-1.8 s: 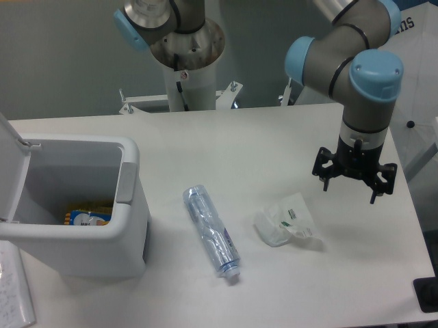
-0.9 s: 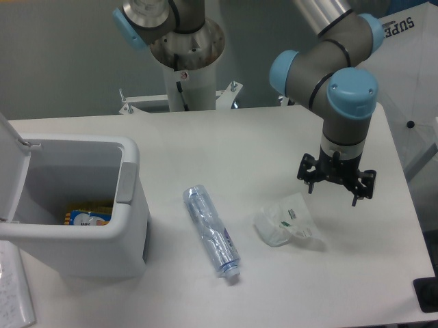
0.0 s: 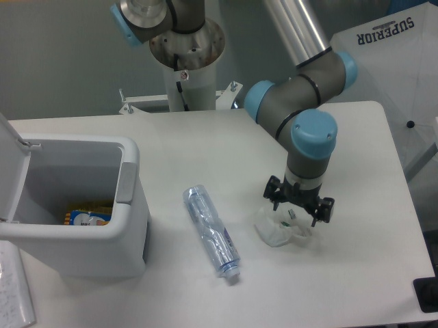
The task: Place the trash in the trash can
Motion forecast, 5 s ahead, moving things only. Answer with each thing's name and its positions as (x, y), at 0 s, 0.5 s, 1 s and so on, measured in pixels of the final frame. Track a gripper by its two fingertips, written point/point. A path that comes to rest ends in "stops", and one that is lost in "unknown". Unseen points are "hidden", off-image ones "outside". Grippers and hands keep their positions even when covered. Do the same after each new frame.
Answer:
crumpled white plastic wrapper: (287, 222) (287, 223) (288, 224) (289, 226) (293, 227) (298, 226) (304, 240) (280, 240) (192, 207) (117, 184) (88, 191)
gripper: (313, 224)/(278, 208) (300, 230)/(265, 217) (293, 233)/(258, 221) (293, 234)/(264, 225) (281, 231)/(281, 231) (286, 228)/(286, 228) (294, 249)/(294, 249) (270, 248)/(270, 248) (194, 209)/(194, 209) (90, 179)/(86, 177) (93, 188)/(55, 165)

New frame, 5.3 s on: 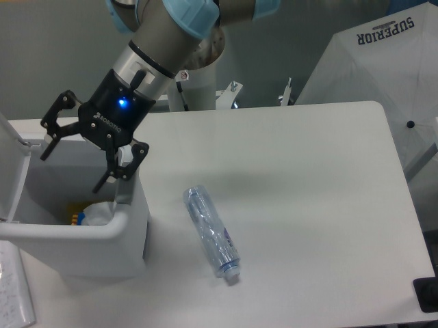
clear plastic bottle: (212, 232) (212, 232) (212, 232) (212, 232) (212, 232) (215, 231) (219, 230) (223, 229) (227, 226) (232, 223) (234, 228)
gripper: (97, 188)/(46, 156) (155, 189)/(101, 161) (282, 233)/(234, 227) (321, 258)/(278, 259) (303, 259)/(263, 261) (289, 262)/(251, 266) (263, 272)/(227, 276) (243, 275)/(225, 276) (236, 274)/(230, 275) (242, 272)/(236, 273) (255, 277)/(249, 278)

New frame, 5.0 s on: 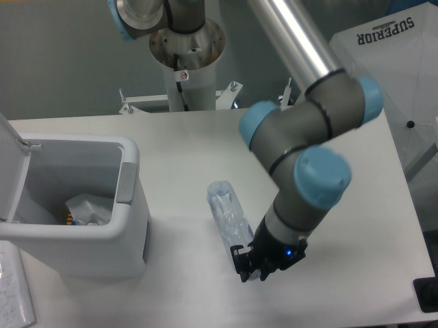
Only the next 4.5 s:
clear plastic bottle: (234, 228) (212, 225) (172, 211) (126, 197) (80, 183) (81, 187) (97, 195) (100, 191) (103, 188) (103, 188)
gripper: (255, 277)/(249, 278) (240, 269)/(233, 267) (215, 228)/(206, 224) (125, 200)/(115, 194) (66, 202)/(56, 196) (58, 202)/(44, 192) (87, 211)/(31, 169) (124, 213)/(69, 173) (239, 223)/(183, 195) (332, 220)/(283, 212)

